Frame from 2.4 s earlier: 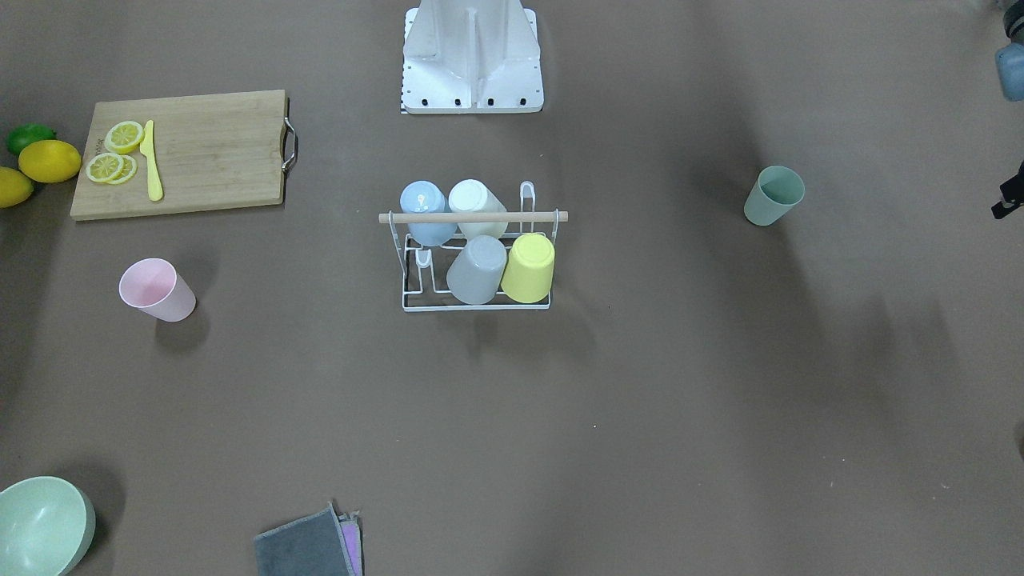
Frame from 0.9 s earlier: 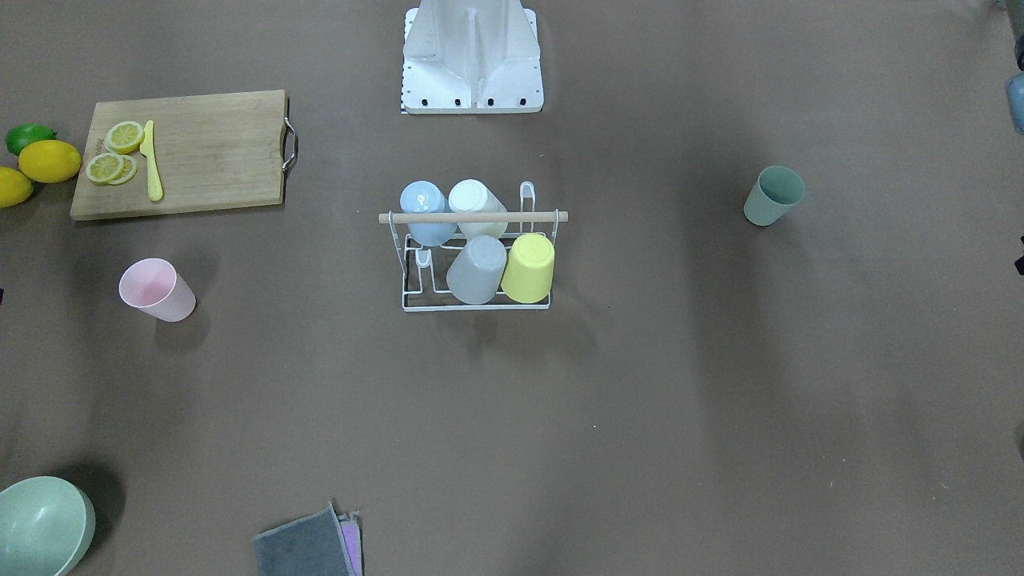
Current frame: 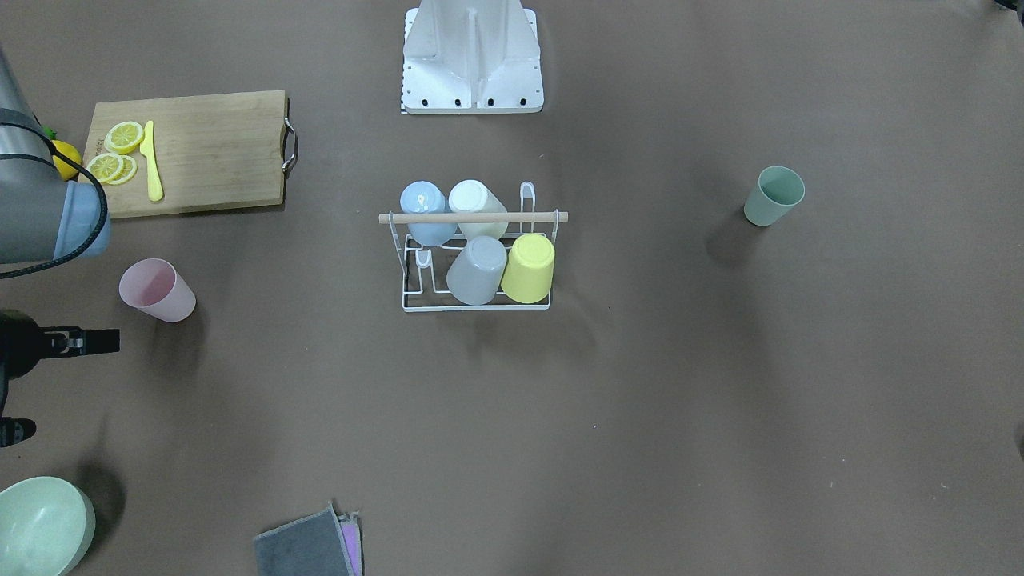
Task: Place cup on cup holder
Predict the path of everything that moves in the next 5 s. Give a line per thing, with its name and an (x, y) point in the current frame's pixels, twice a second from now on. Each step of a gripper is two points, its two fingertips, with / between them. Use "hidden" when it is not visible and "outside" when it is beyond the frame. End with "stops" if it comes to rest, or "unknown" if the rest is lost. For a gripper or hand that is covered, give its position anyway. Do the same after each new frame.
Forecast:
robot's left gripper: outside outside outside/(1018, 327) (957, 309)/(901, 328) (889, 284)/(834, 299) (860, 246)/(803, 259) (843, 233)/(788, 244) (827, 227)/(774, 236) (814, 218)/(764, 227) (798, 211)/(750, 221) (792, 204)/(744, 213)
robot's right gripper: (113, 338)/(40, 339) (141, 337)/(72, 341) (157, 327)/(94, 329) (169, 322)/(106, 322) (170, 322)/(108, 321) (179, 323)/(117, 323) (189, 321)/(128, 322) (194, 320)/(134, 322) (196, 319)/(137, 319) (194, 313)/(135, 314) (197, 309)/(138, 310)

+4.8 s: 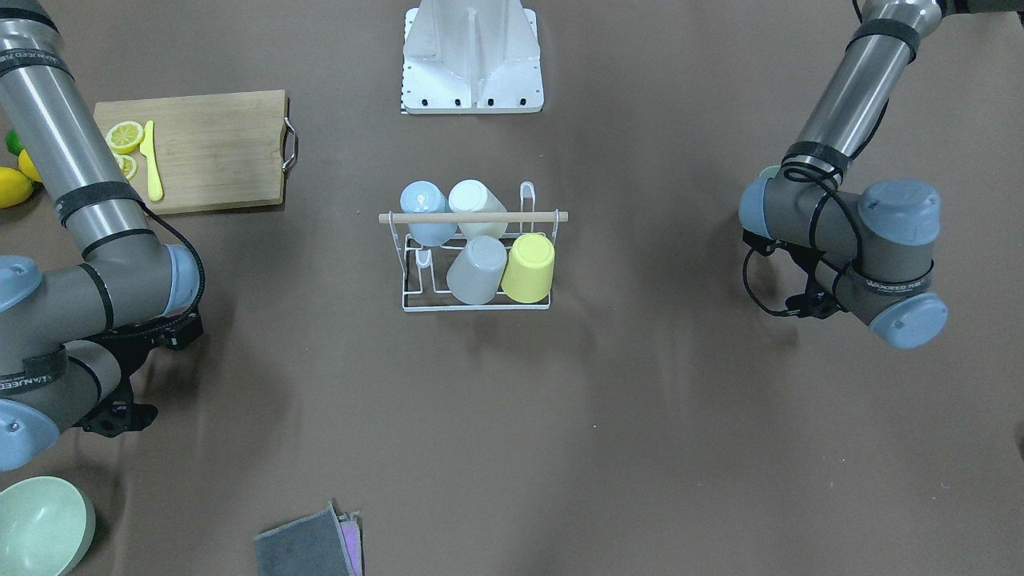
pink cup: hidden hidden hidden hidden hidden (152, 304) (166, 319) (178, 328) (178, 317) (178, 307) (221, 301)
green cup: (773, 195) hidden hidden hidden hidden (818, 219) (858, 247) (903, 286) (926, 315) (949, 345) (848, 290)
robot's left gripper: (793, 208)/(744, 217) (795, 196)/(748, 205) (789, 191)/(743, 199) (774, 190)/(739, 196) (769, 191)/(735, 197) (793, 212)/(761, 220) (833, 247)/(807, 256) (906, 302)/(881, 308) (960, 337)/(932, 330) (957, 383)/(916, 363) (841, 337)/(800, 299)
robot's right gripper: (195, 311)/(137, 311) (197, 307)/(140, 307) (198, 302)/(145, 302) (194, 297)/(150, 298) (195, 297)/(153, 298) (190, 305)/(149, 312) (197, 330)/(158, 347) (231, 333)/(202, 360) (231, 300)/(224, 341) (197, 275)/(211, 331) (179, 280)/(197, 340)

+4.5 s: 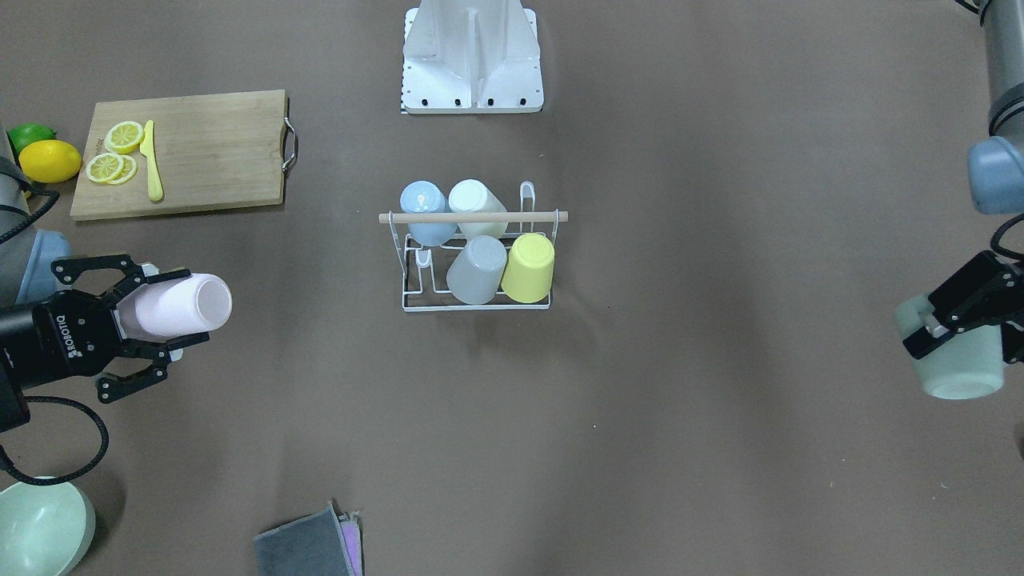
pink cup: (178, 306) (225, 300) (272, 295) (319, 290) (357, 274) (394, 256) (416, 243) (423, 243) (424, 256) (425, 269) (425, 274)
green cup: (950, 347) (839, 285) (727, 223) (615, 161) (585, 169) (567, 187) (542, 174) (534, 172) (534, 176) (534, 181) (532, 189)
robot's left gripper: (951, 384)/(909, 363) (832, 330)/(791, 290) (755, 237)/(713, 171) (620, 205)/(582, 148) (587, 208)/(547, 165) (571, 220)/(534, 187) (549, 203)/(512, 169) (541, 209)/(504, 177) (541, 213)/(504, 181) (542, 212)/(504, 180) (554, 209)/(502, 166)
robot's right gripper: (195, 275)/(211, 331) (178, 281)/(197, 341) (235, 280)/(248, 333) (318, 258)/(328, 303) (356, 242)/(368, 285) (399, 218)/(415, 257) (417, 207)/(434, 244) (424, 205)/(442, 242) (419, 202)/(439, 244) (405, 206)/(427, 260) (392, 221)/(417, 290)

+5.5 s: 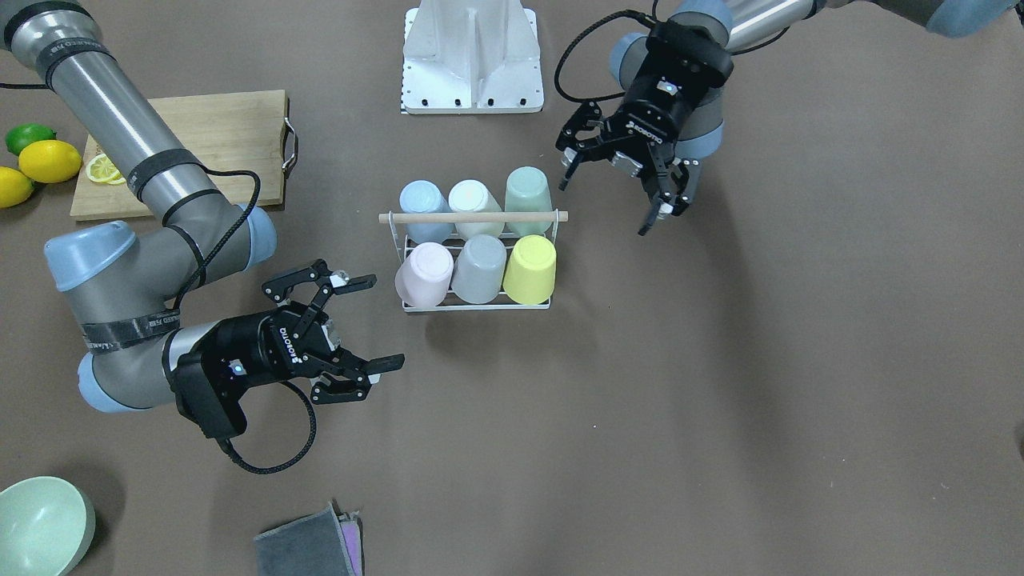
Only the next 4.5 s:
robot's left gripper: (636, 238)/(562, 197) (844, 363)/(745, 353) (997, 405)/(902, 407) outside/(958, 368) outside/(984, 283) outside/(1007, 228) outside/(997, 211) outside/(990, 213) stops
robot's right gripper: (378, 284)/(404, 359) (358, 356)/(371, 381) (335, 362)/(323, 339) (293, 317)/(260, 296) (226, 275)/(173, 269) (160, 285)/(95, 293) (127, 280)/(61, 291) (86, 245)/(21, 257) outside outside

